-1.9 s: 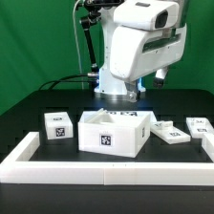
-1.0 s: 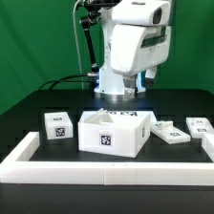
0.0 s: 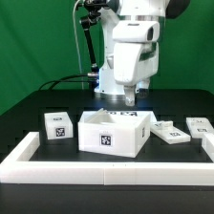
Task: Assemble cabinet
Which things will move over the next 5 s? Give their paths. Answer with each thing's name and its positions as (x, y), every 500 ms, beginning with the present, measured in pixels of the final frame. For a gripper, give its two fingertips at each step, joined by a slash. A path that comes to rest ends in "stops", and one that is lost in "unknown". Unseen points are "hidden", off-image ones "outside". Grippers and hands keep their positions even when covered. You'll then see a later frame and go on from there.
white cabinet body: (114, 132) (114, 132) (114, 132) (114, 132) (114, 132) (114, 132) (119, 134) (131, 139) (143, 144) (154, 146) (166, 147)
gripper: (132, 105)/(142, 98) (133, 109)/(143, 101) (132, 120)/(141, 111) (130, 129)/(139, 119) (133, 126)/(137, 121) (135, 124)/(135, 123) (135, 124)/(135, 124) (138, 128)/(138, 127) (146, 130)/(146, 130) (163, 135)/(163, 134) (180, 136)/(180, 136)

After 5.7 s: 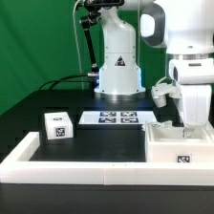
white cabinet door with handle: (200, 127) (200, 127) (200, 127) (200, 127) (200, 127) (200, 127) (200, 127) (198, 121) (186, 114) (181, 114) (183, 115)
gripper: (189, 139)/(186, 134) (193, 125)/(187, 116) (201, 118)/(196, 109) (201, 118)/(196, 110) (204, 126)/(198, 117) (202, 129)/(198, 122) (200, 126)/(200, 125) (198, 121)/(198, 121) (184, 110)/(183, 110) (177, 112)/(177, 111) (184, 113)/(184, 112)

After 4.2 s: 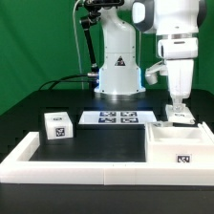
white cabinet door with handle: (179, 113) (182, 114) (184, 115) (185, 116) (187, 119) (188, 121) (189, 124) (191, 127) (193, 132) (194, 134) (194, 135)
gripper: (178, 111)/(177, 111) (179, 112)/(179, 111) (185, 114)/(185, 113) (184, 115)/(184, 114) (184, 115)/(183, 114) (186, 120)/(186, 119) (187, 123)/(187, 122) (187, 123)/(186, 122) (191, 130)/(190, 129) (192, 134)/(191, 133) (191, 135)/(191, 133)

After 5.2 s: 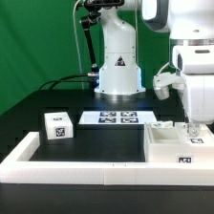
white cabinet door with handle: (169, 132) (169, 132) (169, 132) (169, 132) (169, 132) (169, 132) (169, 132) (169, 132) (169, 132) (169, 132) (165, 125)
gripper: (194, 135)/(190, 128) (187, 114)/(182, 104) (181, 108)/(172, 98) (182, 110)/(166, 101) (184, 114)/(165, 104) (183, 118)/(163, 107) (179, 125)/(159, 113) (179, 132)/(160, 118) (171, 127)/(166, 124) (169, 127)/(167, 125) (167, 119)/(166, 118)

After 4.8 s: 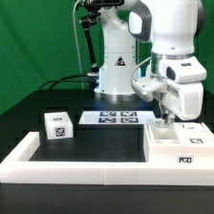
white cabinet door with handle: (167, 129) (163, 118) (159, 113) (155, 116) (153, 116) (153, 116) (155, 115) (158, 114) (158, 114) (156, 115) (155, 116)
gripper: (169, 123)/(167, 122) (163, 111)/(163, 110) (162, 106)/(161, 105) (154, 110)/(153, 109) (154, 110)/(153, 109) (155, 109)/(154, 108) (156, 109)/(155, 108) (161, 106)/(160, 105) (159, 107)/(158, 106) (158, 108)/(158, 107) (156, 110)/(156, 109)

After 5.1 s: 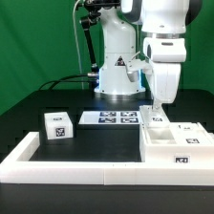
white cabinet door with handle: (155, 117) (152, 118) (154, 118) (154, 117) (155, 117) (155, 118) (156, 119) (157, 123) (161, 130) (165, 134) (165, 135)
gripper: (156, 110)/(156, 109) (154, 111)/(154, 110) (156, 111)/(155, 110) (155, 109)/(154, 108) (156, 110)/(155, 109) (156, 112)/(155, 111) (157, 113)/(156, 112) (157, 116)/(157, 115) (162, 123)/(162, 122) (166, 130)/(165, 128) (167, 131)/(165, 127)

